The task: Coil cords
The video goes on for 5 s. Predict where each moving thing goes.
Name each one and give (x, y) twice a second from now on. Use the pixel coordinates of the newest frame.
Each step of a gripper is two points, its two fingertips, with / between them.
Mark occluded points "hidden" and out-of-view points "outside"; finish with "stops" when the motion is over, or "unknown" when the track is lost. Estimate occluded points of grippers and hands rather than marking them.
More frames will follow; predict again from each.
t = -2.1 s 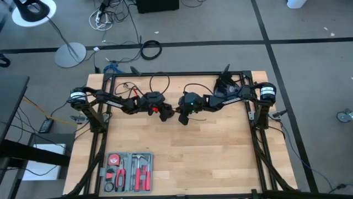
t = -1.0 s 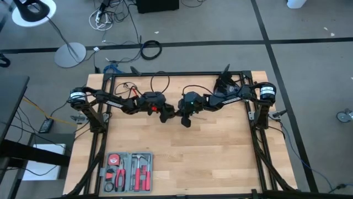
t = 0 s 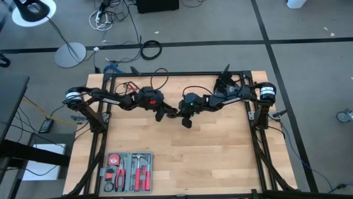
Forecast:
robot's right gripper: (177, 115)/(177, 115) (177, 116)/(177, 116) (177, 117)/(177, 117) (177, 118)/(177, 118) (177, 118)/(177, 118) (177, 118)/(177, 118) (176, 117)/(177, 115) (191, 114)/(192, 110) (187, 115)/(188, 111) (182, 122)/(182, 118) (182, 121)/(183, 117)

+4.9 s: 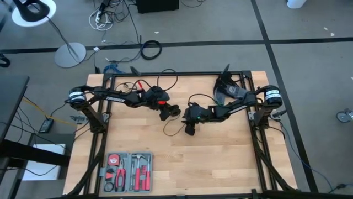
robot's right gripper: (182, 121)/(183, 118) (181, 120)/(183, 117) (181, 120)/(182, 117) (181, 120)/(182, 116) (181, 120)/(182, 116) (181, 120)/(182, 116) (179, 120)/(180, 117) (181, 129)/(182, 125) (169, 130)/(170, 126) (165, 134)/(166, 130) (169, 134)/(171, 130)

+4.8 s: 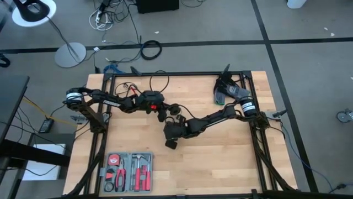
robot's right gripper: (168, 132)/(170, 129) (169, 135)/(171, 132) (172, 128)/(172, 128) (173, 122)/(173, 122) (178, 109)/(178, 109) (189, 110)/(189, 110) (185, 112)/(185, 112) (188, 125)/(188, 125) (190, 124)/(190, 124) (187, 129)/(187, 129) (202, 111)/(202, 111)

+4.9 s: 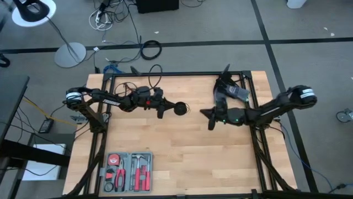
black spool of thin wire: (180, 108) (181, 108) (183, 107) (183, 105) (182, 102) (182, 98) (181, 94) (179, 91) (176, 91) (177, 94) (177, 95)
robot's left gripper: (177, 105)/(177, 105) (179, 102)/(179, 102) (179, 104)/(179, 104) (179, 103)/(179, 103) (178, 99)/(178, 99) (178, 95)/(178, 95) (177, 91)/(177, 91) (175, 89)/(175, 89) (173, 90)/(173, 90) (174, 92)/(174, 92) (174, 93)/(174, 93)
robot's right gripper: (200, 111)/(200, 111) (194, 109)/(195, 107) (194, 109)/(196, 105) (189, 110)/(191, 107) (191, 114)/(191, 114) (188, 123)/(188, 123) (187, 129)/(187, 129) (186, 127)/(186, 127) (185, 122)/(185, 122) (185, 128)/(186, 128) (189, 135)/(190, 132)

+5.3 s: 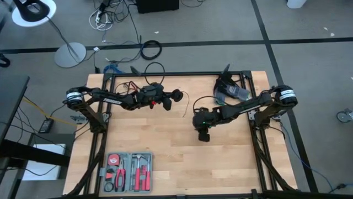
robot's right gripper: (196, 131)/(196, 126) (188, 115)/(186, 111) (189, 108)/(187, 106) (188, 108)/(187, 107) (187, 110)/(187, 109) (187, 109)/(185, 108) (188, 105)/(186, 104) (187, 108)/(187, 108) (181, 110)/(181, 110) (179, 110)/(179, 110) (181, 105)/(181, 105)

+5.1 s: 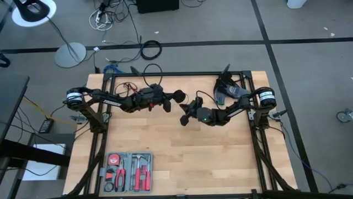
robot's left gripper: (175, 94)/(175, 94) (176, 93)/(176, 93) (176, 93)/(176, 93) (176, 93)/(176, 94) (174, 99)/(174, 99) (177, 101)/(177, 101) (176, 97)/(176, 97) (178, 97)/(178, 97) stops
robot's right gripper: (180, 105)/(180, 105) (182, 104)/(182, 104) (178, 102)/(178, 102) (179, 101)/(179, 101) (178, 105)/(178, 105) (181, 107)/(181, 107) (192, 100)/(192, 100) (190, 96)/(190, 96) (188, 94)/(188, 93) (187, 95)/(188, 95) (188, 99)/(188, 98)

